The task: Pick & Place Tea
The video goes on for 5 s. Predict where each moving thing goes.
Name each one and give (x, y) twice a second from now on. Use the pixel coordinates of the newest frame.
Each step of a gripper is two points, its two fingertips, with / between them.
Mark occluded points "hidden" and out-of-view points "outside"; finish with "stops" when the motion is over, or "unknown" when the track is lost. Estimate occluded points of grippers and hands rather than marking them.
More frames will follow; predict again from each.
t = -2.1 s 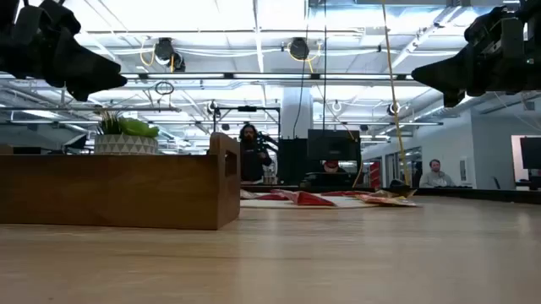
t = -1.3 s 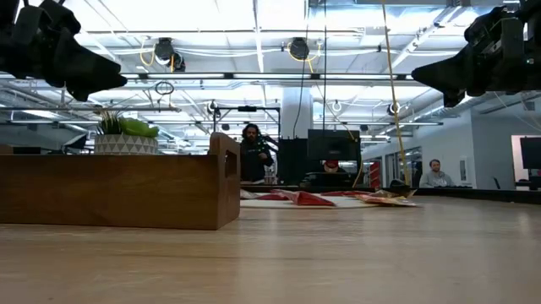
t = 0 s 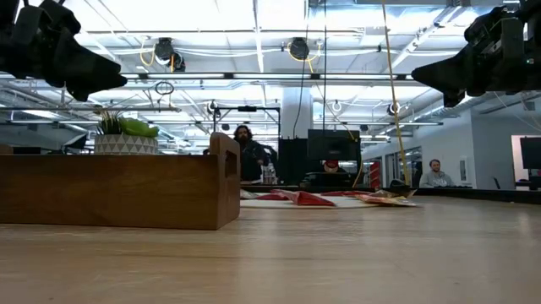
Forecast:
yellow mango tea packet: (387, 201) (387, 201) (387, 201) (387, 201) (387, 201) (387, 201) (387, 201) (387, 201) (386, 201) (384, 200) (379, 185)
robot's right gripper: (412, 88)/(412, 88) (412, 88)/(412, 88) (412, 88)/(412, 88) (412, 86)/(412, 86) (412, 83)/(412, 83) (402, 87)/(400, 92) (353, 129)/(349, 118) (377, 174)/(373, 168) (393, 207)/(389, 199) (416, 227)/(413, 222) (412, 222)/(412, 222)

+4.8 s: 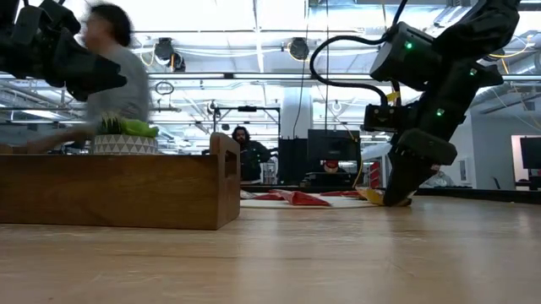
yellow mango tea packet: (382, 198) (374, 160) (320, 78) (294, 35) (270, 69) (261, 86) (252, 85) (247, 85) (241, 86) (240, 85) (239, 83)
robot's left gripper: (129, 78)/(123, 67) (129, 78)/(123, 67) (129, 78)/(123, 67) (129, 78)/(123, 67) (131, 56)/(125, 39) (144, 80)/(142, 58) (218, 68)/(219, 40) (258, 68)/(263, 38) (253, 88)/(261, 63) (249, 86)/(256, 62) (254, 95)/(262, 70)
robot's right gripper: (417, 226)/(416, 225) (372, 159)/(372, 159) (314, 81)/(314, 81) (289, 41)/(289, 41) (272, 91)/(272, 91) (265, 105)/(265, 105) (253, 100)/(253, 100) (256, 102)/(256, 102) (257, 101)/(257, 101) stops

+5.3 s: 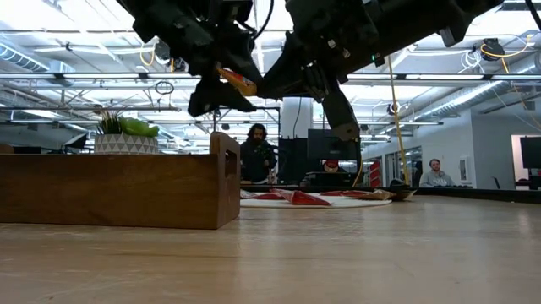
yellow mango tea packet: (238, 82) (236, 80) (214, 63) (163, 26) (130, 75) (108, 116) (110, 141) (112, 161) stops
robot's left gripper: (256, 107)/(265, 85) (260, 93)/(263, 82) (249, 41)/(249, 41) outside (124, 60)/(124, 60) (121, 84)/(120, 84) (144, 126)/(140, 124) (162, 107)/(145, 99) (151, 101)/(127, 97) (93, 114)/(92, 114) (92, 175)/(92, 175)
robot's right gripper: (256, 97)/(256, 97) (254, 97)/(254, 97) (267, 113)/(266, 111) (303, 61)/(305, 60) (309, 49)/(311, 49) (309, 49)/(310, 48) (309, 49)/(310, 48) (309, 53)/(310, 52) (309, 55)/(311, 54) (310, 58)/(311, 57) (311, 61)/(312, 60)

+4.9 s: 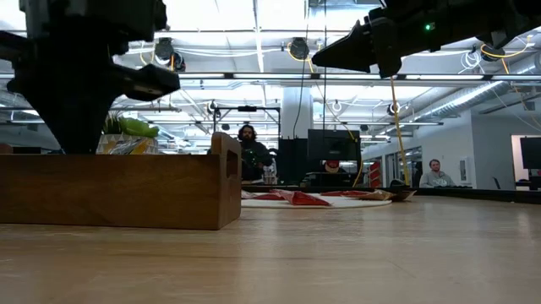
yellow mango tea packet: (112, 165) (114, 166) (118, 171) (124, 172) (129, 173) (136, 173) (150, 171) (140, 171) (137, 169) (133, 167) (131, 165)
wooden box with handles: (113, 188) (113, 188) (113, 188) (117, 188) (120, 188) (124, 187) (129, 187) (125, 187) (123, 187) stops
robot's left gripper: (92, 169)/(92, 169) (92, 187)/(92, 187) (87, 195)/(86, 195) (95, 195)/(94, 195) (80, 226)/(80, 226) (124, 211)/(123, 211) (135, 205)/(135, 205) (128, 207)/(127, 207) (145, 198)/(145, 199) (131, 203)/(130, 204) (117, 200)/(117, 200)

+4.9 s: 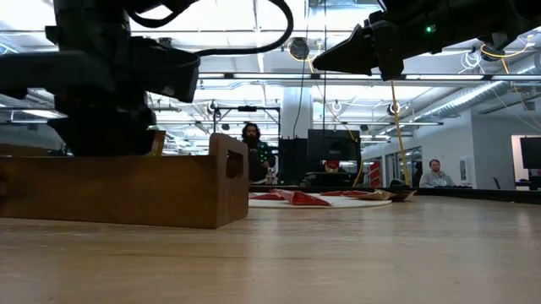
yellow mango tea packet: (131, 165) (131, 165) (133, 165) (133, 165) (130, 165) (122, 165) stops
robot's left gripper: (120, 199)/(119, 199) (145, 163)/(144, 163) (92, 118)/(92, 119) (90, 172)/(90, 172) (82, 176)/(81, 176) (67, 189)/(67, 189) (112, 134)/(111, 134) (112, 131)/(113, 133) (89, 175)/(99, 174) (107, 185)/(123, 179) (108, 200)/(125, 189)
robot's right gripper: (311, 64)/(312, 62) (311, 64)/(311, 62) (310, 65)/(311, 63) (311, 65)/(311, 64) (311, 67)/(312, 65) (311, 68)/(312, 67) (311, 69)/(311, 68) (309, 74)/(310, 73) (302, 76)/(303, 76) (304, 81)/(304, 80) (304, 81)/(304, 80)

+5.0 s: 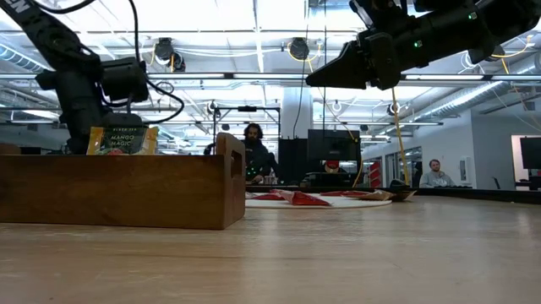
yellow mango tea packet: hidden hidden hidden hidden (165, 99) (152, 102) (136, 105) (122, 111) (121, 127) (119, 143) (118, 155)
robot's left gripper: (108, 200)/(125, 189) (110, 199)/(123, 187) (111, 196)/(118, 189) (127, 186)/(127, 186) (171, 94)/(171, 94) (150, 15)/(150, 15) (121, 45)/(121, 45) (115, 67)/(115, 67) (110, 90)/(110, 90) (123, 95)/(119, 93) (138, 51)/(130, 46)

